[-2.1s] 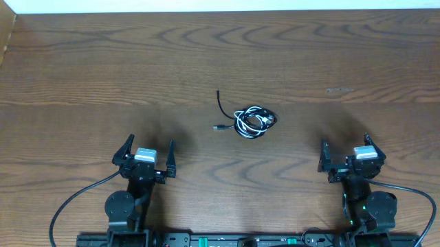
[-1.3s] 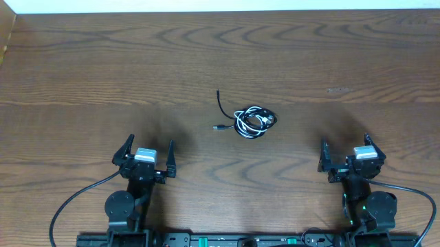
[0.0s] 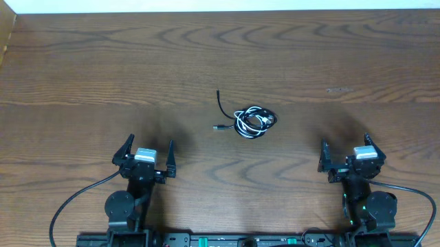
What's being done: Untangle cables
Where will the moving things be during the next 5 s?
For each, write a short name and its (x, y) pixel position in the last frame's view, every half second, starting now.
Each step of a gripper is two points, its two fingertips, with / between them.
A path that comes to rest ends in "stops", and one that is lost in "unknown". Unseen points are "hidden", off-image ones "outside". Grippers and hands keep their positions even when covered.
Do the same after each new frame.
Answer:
black cable: (251, 120) (251, 120) (251, 120) (251, 120) (251, 120) (251, 120) (251, 120) (253, 122) (259, 128) (261, 136) (261, 140)
white cable: (253, 121) (253, 121) (253, 121) (253, 121) (253, 121) (253, 121) (253, 121) (255, 122) (260, 129) (262, 136) (263, 139)
robot's left gripper: (135, 136)/(171, 143) (136, 138)/(171, 141) (138, 143)/(171, 142) (137, 138)/(171, 132) (138, 137)/(172, 130) (167, 100)/(197, 95) (218, 110)/(243, 107) (236, 130)/(258, 130) (244, 137)/(246, 137) (239, 144)/(240, 144) (253, 146)/(254, 146)
robot's right gripper: (323, 139)/(362, 136) (323, 139)/(362, 136) (321, 144)/(359, 140) (321, 138)/(358, 134) (316, 134)/(353, 129) (309, 133)/(344, 126) (308, 133)/(343, 126) (308, 133)/(343, 127) (308, 134)/(343, 127) (307, 135)/(342, 129) (290, 138)/(313, 135)

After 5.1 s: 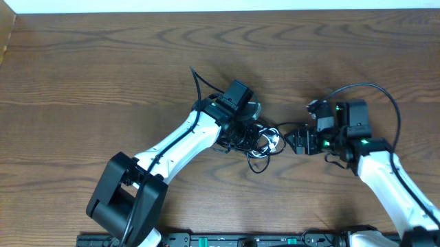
black cable: (261, 141) (262, 143) (260, 145) (258, 146) (255, 148) (258, 149) (265, 151) stops
white cable: (263, 140) (262, 143) (260, 144) (258, 146) (256, 147) (258, 148) (263, 151) (264, 151) (264, 153) stops
robot's left gripper: (253, 147)/(255, 147) (260, 153)/(261, 153) (259, 153)/(261, 154) (226, 144)/(244, 150) (202, 139)/(221, 140) (205, 145)/(224, 141) (237, 150)/(251, 148) (234, 156)/(248, 154) (235, 153)/(249, 150) (246, 164)/(261, 162) (252, 165)/(254, 165)
robot's right gripper: (286, 136)/(307, 133) (270, 132)/(288, 127) (270, 131)/(272, 130) (274, 144)/(274, 144) (276, 147)/(276, 147) stops

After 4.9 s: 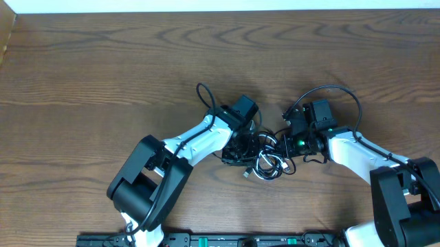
black cable: (269, 155) (262, 145) (240, 135) (201, 137) (202, 143) (224, 147) (233, 148) (233, 148) (229, 149) (235, 146) (250, 140)
white cable: (268, 157) (265, 146) (245, 136) (201, 136) (198, 137) (214, 137) (221, 137) (221, 137) (222, 139) (228, 138) (236, 135)
robot's left gripper: (254, 165)/(255, 165) (223, 151)/(224, 151) (194, 129)/(195, 128) (169, 122)/(170, 121) (222, 107)/(223, 107) (208, 124)/(222, 123) (179, 129)/(195, 125) (191, 139)/(207, 135) (205, 146)/(219, 141) (210, 146)/(211, 145) (186, 118)/(188, 117)
robot's right gripper: (278, 147)/(278, 147) (287, 145)/(287, 145) (310, 134)/(310, 134) (329, 116)/(336, 117) (288, 128)/(304, 126) (288, 129)/(305, 128) (271, 140)/(288, 136) (250, 146)/(263, 142) (249, 144)/(249, 144) (252, 145)/(252, 145) (290, 138)/(290, 138)

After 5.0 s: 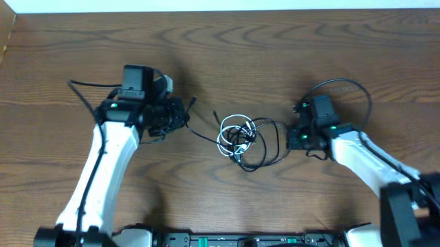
black cable: (250, 140) (257, 137) (264, 135) (263, 139) (275, 143) (279, 141) (279, 141) (279, 141) (279, 141) (280, 140) (281, 137)
white cable: (236, 135) (255, 125) (274, 115) (276, 121) (275, 127) (275, 128) (275, 128) (275, 128) (274, 128) (275, 120) (278, 105)
robot's left gripper: (186, 118)/(188, 117) (153, 107)/(154, 106) (113, 108)/(114, 107) (97, 112)/(97, 111) (130, 110)/(139, 101) (194, 117)/(208, 111) (235, 137)/(250, 135) (232, 146)/(248, 145) (230, 143)/(246, 143) (234, 143)/(250, 143) (242, 143)/(243, 143)
robot's right gripper: (290, 138)/(290, 138) (344, 112)/(344, 112) (401, 118)/(401, 118) (411, 129)/(411, 129) (371, 118)/(379, 123) (340, 122)/(353, 127) (308, 131)/(321, 133) (291, 115)/(307, 112) (287, 121)/(298, 119) (282, 115)/(282, 115) (292, 84)/(292, 84)

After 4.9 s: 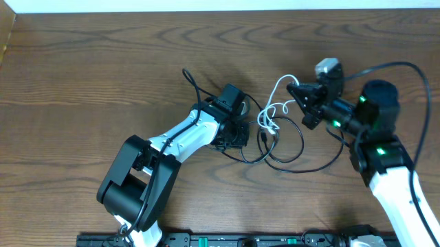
black cable: (280, 137) (281, 137) (274, 138) (256, 139) (250, 140) (244, 141) stops
white cable: (276, 108) (291, 91) (314, 89) (332, 105) (333, 114) (333, 122) (327, 132) (320, 134) (319, 134) (318, 136) (316, 138)
robot's left gripper: (241, 143)/(244, 143) (239, 145)/(240, 145) (235, 150)/(236, 150) (197, 143)/(198, 143) (180, 140)/(181, 139) (174, 140)/(176, 140) (200, 138)/(218, 134) (227, 134)/(246, 132) (240, 136)/(258, 129) (245, 142)/(255, 136) (219, 139)/(220, 139)
robot's right gripper: (288, 86)/(288, 86) (312, 71)/(312, 71) (367, 38)/(367, 38) (404, 86)/(404, 86) (415, 126)/(415, 126) (433, 144)/(433, 144) (395, 125)/(395, 125) (378, 124)/(378, 124) (377, 125)/(377, 125) (377, 126)/(377, 126) (386, 136)/(386, 136)

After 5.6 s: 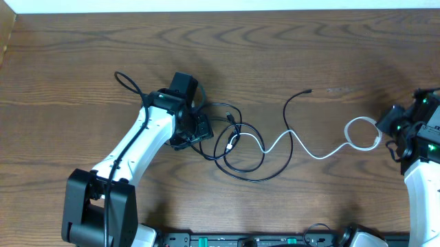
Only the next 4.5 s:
white cable: (313, 141) (313, 141) (311, 138) (297, 122) (302, 90) (324, 77) (335, 113) (335, 119) (328, 117) (325, 117)
robot's left gripper: (191, 143)/(210, 136) (190, 144)/(209, 138) (190, 144)/(209, 138) (190, 144)/(209, 138) (190, 146)/(209, 140) (189, 148)/(209, 142) (189, 148)/(209, 142) (203, 144)/(221, 139) (233, 130)/(251, 130) (237, 145)/(255, 146)
robot's right gripper: (385, 108)/(394, 114) (330, 133)/(340, 138) (329, 152)/(341, 160) (319, 141)/(319, 141) (339, 29)/(339, 29) (360, 19)/(360, 19) (413, 99)/(413, 99) (386, 96)/(386, 96) (370, 99)/(370, 99) (369, 100)/(369, 100)

